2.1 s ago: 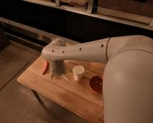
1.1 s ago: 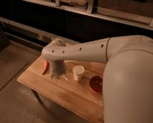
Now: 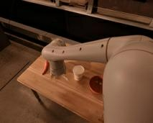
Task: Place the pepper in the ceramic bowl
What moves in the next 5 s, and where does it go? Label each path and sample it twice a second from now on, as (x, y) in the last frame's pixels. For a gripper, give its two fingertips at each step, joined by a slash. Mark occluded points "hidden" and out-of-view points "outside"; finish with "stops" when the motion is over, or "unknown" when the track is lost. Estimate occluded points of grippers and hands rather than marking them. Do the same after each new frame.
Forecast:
robot's right gripper: (53, 81)/(68, 79) (53, 80)/(68, 79) (52, 75)/(67, 76) (49, 74)/(64, 76) (48, 74)/(63, 76) (48, 74)/(63, 75) (48, 70)/(62, 69) (40, 67)/(54, 65) (36, 68)/(49, 66) (34, 69)/(47, 66) (36, 64)/(48, 62)

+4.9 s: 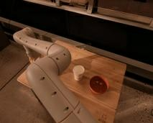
robot's right gripper: (35, 66)/(47, 63) (41, 61)/(53, 59) (44, 63)/(56, 61) (41, 67)/(53, 65) (40, 71)/(52, 69) (40, 71)/(49, 69) (44, 69)/(45, 69) (44, 65)/(45, 65) (48, 63)/(49, 63) (55, 62)/(56, 62) (61, 60)/(62, 60)

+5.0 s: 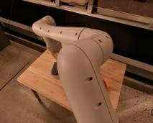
red chili pepper: hidden (65, 59) (72, 59) (79, 62) (86, 67) (91, 72) (95, 78) (96, 82) (96, 82) (96, 82) (97, 83)
robot's right gripper: (61, 60)/(62, 60) (65, 59)/(66, 59) (72, 60)/(73, 60) (80, 62)/(81, 62) (87, 67)/(88, 67) (92, 71)/(93, 71) (96, 77)/(98, 77) (96, 82)/(97, 82) (94, 82)/(95, 83) (97, 82)/(98, 82) (97, 83)/(98, 83)

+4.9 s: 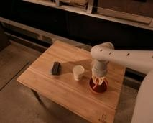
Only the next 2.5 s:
robot's right gripper: (97, 83)/(98, 83) (94, 83)/(101, 85) (93, 83)/(103, 86) (93, 82)/(103, 85) (92, 79)/(102, 82) (88, 76)/(102, 79)

